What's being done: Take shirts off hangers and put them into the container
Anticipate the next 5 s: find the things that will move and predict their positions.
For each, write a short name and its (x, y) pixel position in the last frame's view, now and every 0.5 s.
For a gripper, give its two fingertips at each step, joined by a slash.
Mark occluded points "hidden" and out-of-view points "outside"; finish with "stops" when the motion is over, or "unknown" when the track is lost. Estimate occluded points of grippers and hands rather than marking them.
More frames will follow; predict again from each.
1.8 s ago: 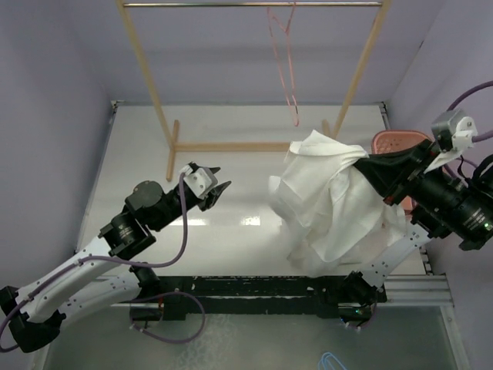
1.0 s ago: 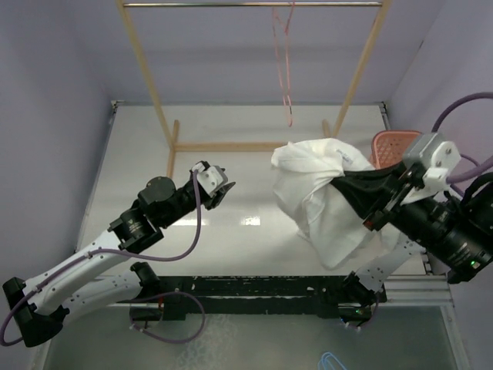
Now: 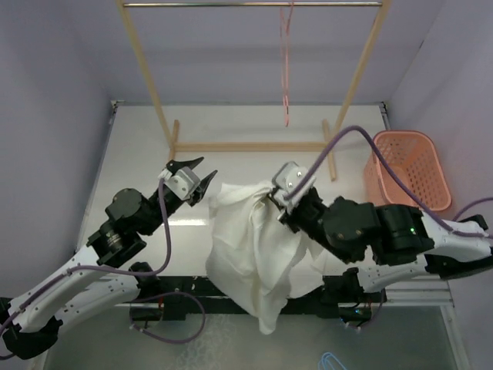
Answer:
white shirt: (260, 248) (308, 214) (345, 188) (363, 176) (361, 182) (363, 184) (365, 184) (365, 183) (365, 181) (367, 177) (384, 153)
robot's left gripper: (204, 158)/(216, 169) (189, 154)/(203, 165) (187, 156)/(201, 168) (188, 158)/(202, 170) (191, 160)/(205, 172) stops
robot's right gripper: (266, 192)/(266, 192) (343, 118)/(343, 118) (408, 102)/(408, 102) (442, 111)/(442, 111) (402, 134)/(427, 141) (347, 158)/(369, 164) (320, 178)/(344, 183) (314, 197)/(337, 205) (321, 195)/(337, 203) (324, 195)/(324, 195) (381, 112)/(381, 112)

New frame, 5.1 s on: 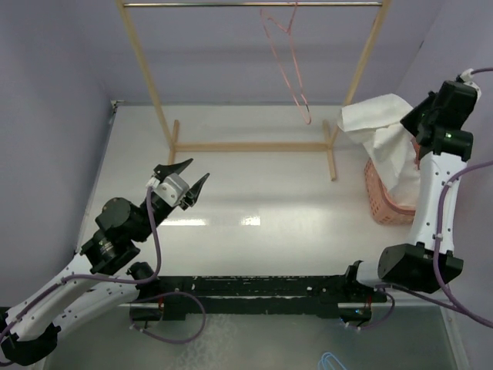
white shirt: (390, 144) (397, 156) (399, 164) (400, 169) (402, 173) (402, 173) stops
robot's left gripper: (194, 159)/(209, 172) (193, 159)/(208, 172) (190, 159)/(205, 172) (192, 160)/(207, 173) (197, 160)/(211, 174) (197, 160)/(211, 174) (197, 160)/(211, 174) (201, 160)/(216, 175) (217, 152)/(238, 170) (203, 150)/(231, 164) (201, 151)/(229, 161)
robot's right gripper: (405, 118)/(405, 118) (427, 153)/(427, 153) (410, 182)/(410, 182) (394, 198)/(394, 198) (416, 168)/(423, 179) (384, 140)/(388, 144) (388, 167)/(392, 172) (386, 175)/(390, 181) (367, 126)/(390, 140) (329, 144)/(350, 149) (322, 157)/(341, 160)

